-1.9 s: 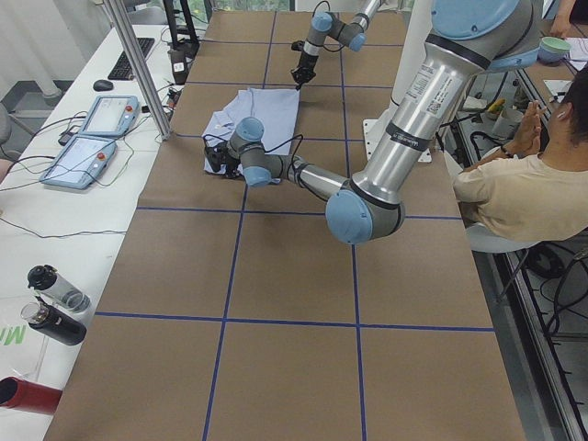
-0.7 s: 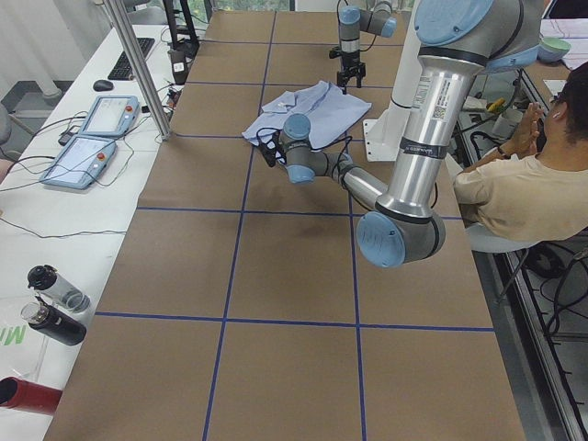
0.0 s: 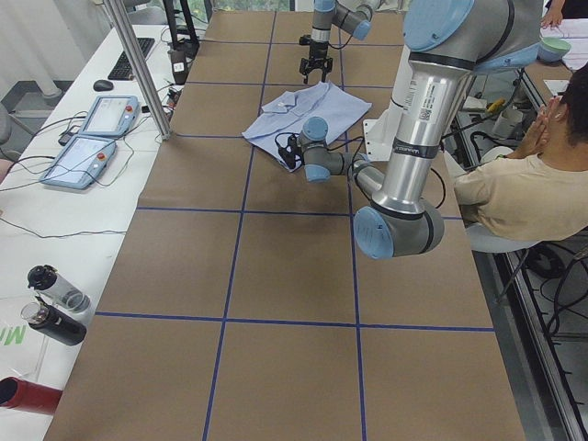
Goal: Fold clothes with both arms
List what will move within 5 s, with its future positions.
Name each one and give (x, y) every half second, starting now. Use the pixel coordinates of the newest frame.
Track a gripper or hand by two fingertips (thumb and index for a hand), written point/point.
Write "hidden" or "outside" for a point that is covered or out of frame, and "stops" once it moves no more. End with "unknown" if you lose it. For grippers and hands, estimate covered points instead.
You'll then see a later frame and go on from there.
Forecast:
light blue shirt: (307, 120) (307, 120) (298, 126) (288, 132) (279, 137) (272, 141) stops
hand on the left: (546, 126)/(546, 107) (543, 124)/(538, 105) (543, 123)/(538, 103) (544, 121)/(539, 102) (544, 120)/(540, 101) (544, 118)/(543, 99) (538, 120)/(534, 102) (532, 122)/(525, 105) (528, 123)/(521, 106) (524, 124)/(517, 107) (521, 124)/(514, 108)
hand on the right: (550, 123)/(553, 99) (547, 126)/(543, 107) (547, 125)/(542, 107) (547, 124)/(543, 105) (547, 123)/(544, 103) (548, 119)/(547, 97) (544, 122)/(542, 101) (540, 124)/(537, 105) (536, 124)/(533, 106) (532, 125)/(528, 106) (529, 126)/(524, 107)
robot's left gripper: (302, 164)/(293, 152) (299, 168)/(291, 157) (289, 164)/(289, 164) (255, 167)/(255, 167) (212, 157)/(212, 156) (199, 157)/(196, 146) (206, 161)/(202, 145) (212, 158)/(208, 142) (215, 162)/(210, 146) stops
robot's right gripper: (307, 84)/(323, 83) (304, 86)/(320, 84) (304, 86)/(320, 84) (303, 88)/(319, 86) (302, 88)/(318, 86) (297, 89)/(313, 89) (313, 106)/(323, 100) (328, 116)/(324, 105) (327, 127)/(320, 115) stops

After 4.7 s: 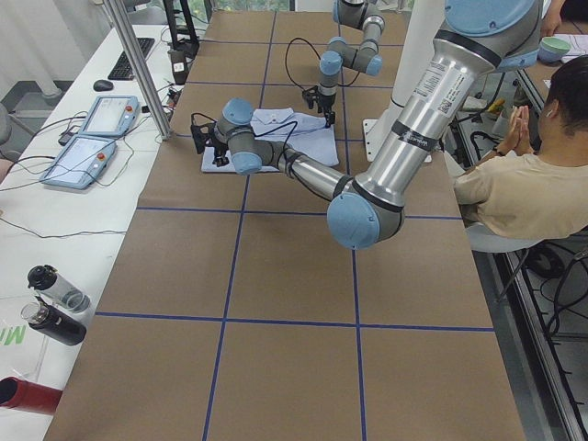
hand on the left: (522, 124)/(515, 107) (520, 124)/(513, 108) (517, 125)/(510, 109) (516, 125)/(509, 109) (519, 124)/(511, 108) (524, 126)/(516, 108) (532, 128)/(523, 109) (535, 126)/(526, 107) stops
hand on the right: (530, 125)/(526, 107) (528, 126)/(522, 108) (525, 128)/(519, 110) (523, 129)/(517, 111) (526, 128)/(520, 110) (530, 128)/(524, 110) (536, 129)/(529, 111) (542, 127)/(536, 108) (547, 124)/(542, 103) stops
robot's left gripper: (215, 163)/(211, 147) (215, 163)/(211, 147) (215, 160)/(211, 145) (216, 157)/(211, 141) (218, 156)/(214, 140) (221, 157)/(216, 141) (221, 158)/(217, 142) (221, 156)/(217, 140) (223, 152)/(219, 136) stops
robot's right gripper: (328, 127)/(321, 114) (325, 119)/(318, 106) (328, 111)/(320, 98) (329, 107)/(322, 94) (321, 119)/(314, 105) (313, 124)/(307, 110) (307, 117)/(301, 103) (306, 103)/(300, 90) (296, 108)/(291, 94) (284, 121)/(280, 107) (273, 117)/(269, 103)

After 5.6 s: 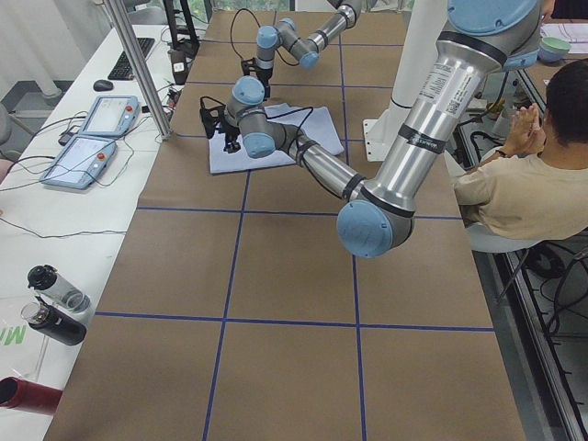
light blue shirt: (273, 139) (273, 139) (273, 139) (273, 139) (273, 139) (273, 139) (273, 139) (274, 138) (278, 137) (282, 136) (289, 135)
hand on the left: (535, 126)/(527, 107) (536, 128)/(529, 107) (529, 129)/(523, 111) (521, 129)/(515, 116) (513, 130)/(508, 121) (523, 128)/(518, 117) (536, 126)/(532, 110) (545, 126)/(541, 106) (541, 130)/(539, 108) stops
hand on the right: (543, 129)/(537, 105) (540, 133)/(532, 112) (533, 131)/(527, 113) (526, 129)/(522, 113) (518, 126)/(516, 113) (527, 127)/(525, 112) (539, 128)/(537, 110) (547, 130)/(544, 110) (544, 132)/(543, 111) stops
robot's left gripper: (226, 150)/(221, 134) (227, 147)/(222, 131) (232, 138)/(228, 121) (236, 130)/(233, 113) (239, 127)/(236, 110) (240, 128)/(237, 110) (240, 128)/(237, 111) (240, 129)/(237, 112) (246, 126)/(242, 108) (283, 129)/(277, 114) (325, 146)/(317, 133)
robot's right gripper: (266, 101)/(261, 88) (279, 95)/(282, 84) (298, 102)/(308, 95) (304, 102)/(318, 100) (312, 106)/(327, 105) (318, 110)/(333, 108) (323, 113)/(331, 111) (326, 111)/(327, 111) (328, 108)/(328, 108) (343, 106)/(343, 106) (351, 110)/(352, 110)

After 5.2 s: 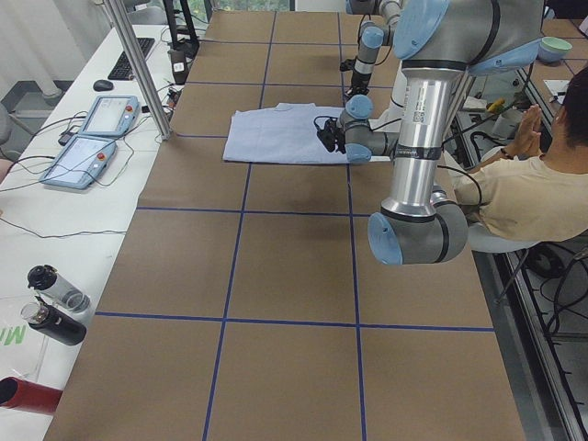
light blue shirt: (290, 135) (290, 135) (290, 135) (290, 135) (290, 135) (290, 134) (290, 133) (296, 132) (303, 130) (310, 128) (308, 129)
hand on the left: (538, 131)/(536, 107) (541, 128)/(538, 105) (538, 125)/(535, 104) (521, 124)/(518, 105) (510, 122)/(508, 101) (501, 119)/(500, 96) (517, 123)/(519, 102) (516, 125)/(516, 101) (512, 127)/(508, 98) (509, 128)/(501, 96) (522, 128)/(516, 100)
hand on the right: (542, 134)/(539, 111) (544, 131)/(542, 110) (541, 130)/(539, 109) (527, 131)/(523, 111) (516, 133)/(509, 123) (506, 135)/(496, 140) (519, 135)/(512, 124) (519, 136)/(512, 125) (516, 137)/(509, 129) (514, 138)/(506, 133) (528, 132)/(523, 119)
robot's left gripper: (335, 150)/(326, 137) (354, 161)/(344, 151) (363, 164)/(354, 155) (360, 161)/(357, 157) (357, 157)/(357, 157) (357, 155)/(357, 155) (357, 143)/(357, 143) (360, 126)/(359, 126) (362, 113)/(362, 113) (365, 105)/(365, 105) (364, 97)/(364, 97)
robot's right gripper: (352, 110)/(352, 110) (351, 110)/(352, 110) (351, 110)/(351, 110) (351, 110)/(351, 110) (351, 110)/(351, 110) (350, 110)/(350, 110) (348, 107)/(348, 107) (347, 93)/(348, 93) (354, 81)/(354, 81) (362, 75)/(362, 75) (355, 70)/(355, 70)

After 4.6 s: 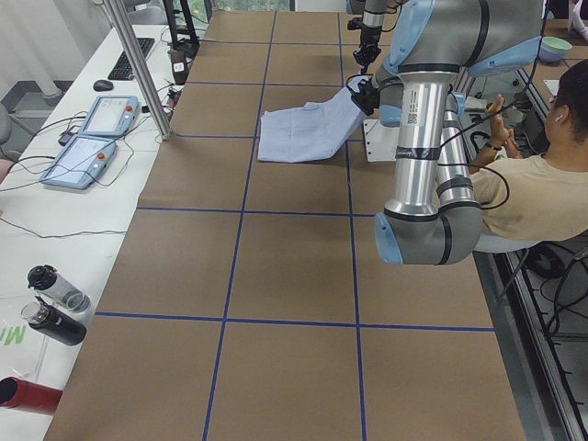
light blue shirt: (311, 128) (308, 129) (304, 130) (302, 130) stops
hand on the left: (508, 129)/(500, 96) (526, 128)/(520, 100) (534, 128)/(530, 107) (525, 133)/(519, 118) (516, 138)/(507, 129) (513, 139)/(506, 130) (511, 139)/(507, 129) (512, 138)/(511, 129) (513, 137)/(516, 128) (514, 136)/(520, 128) outside
hand on the right: (514, 138)/(505, 133) (532, 131)/(527, 115) (540, 127)/(536, 106) (529, 132)/(519, 116) (518, 136)/(502, 126) (516, 138)/(507, 129) (516, 140)/(514, 131) (517, 140)/(513, 132) (517, 141)/(512, 134) (517, 141)/(511, 135) outside
robot's left gripper: (366, 104)/(366, 103) (360, 98)/(360, 98) (334, 105)/(334, 105) (313, 112)/(313, 112) (296, 118)/(296, 118) (282, 126)/(282, 126) (271, 140)/(271, 140) (260, 150)/(253, 138) (254, 152)/(249, 139) (248, 178)/(250, 165) (233, 225)/(242, 212)
robot's right gripper: (363, 74)/(363, 74) (351, 71)/(351, 71) (328, 78)/(328, 78) (312, 83)/(313, 83) (300, 88)/(301, 88) (293, 92)/(293, 92) (276, 103)/(281, 102) (253, 103)/(268, 99) (252, 91)/(267, 85) (256, 59)/(266, 52) (266, 29)/(269, 22)

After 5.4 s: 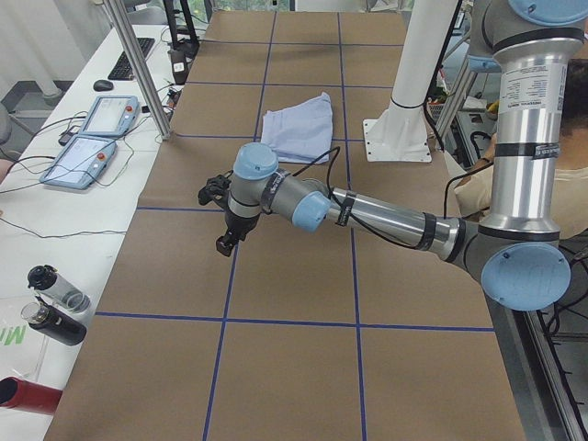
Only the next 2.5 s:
hand on the left: outside outside outside (516, 144)/(514, 137) (514, 139)/(510, 127) (513, 134)/(507, 118)
robot's left gripper: (227, 254)/(240, 240) (237, 259)/(255, 238) (240, 255)/(260, 231) (247, 247)/(267, 224) (247, 247)/(267, 223) (244, 239)/(265, 216)
robot's right gripper: (276, 6)/outside (284, 2)/outside (285, 1)/outside stops

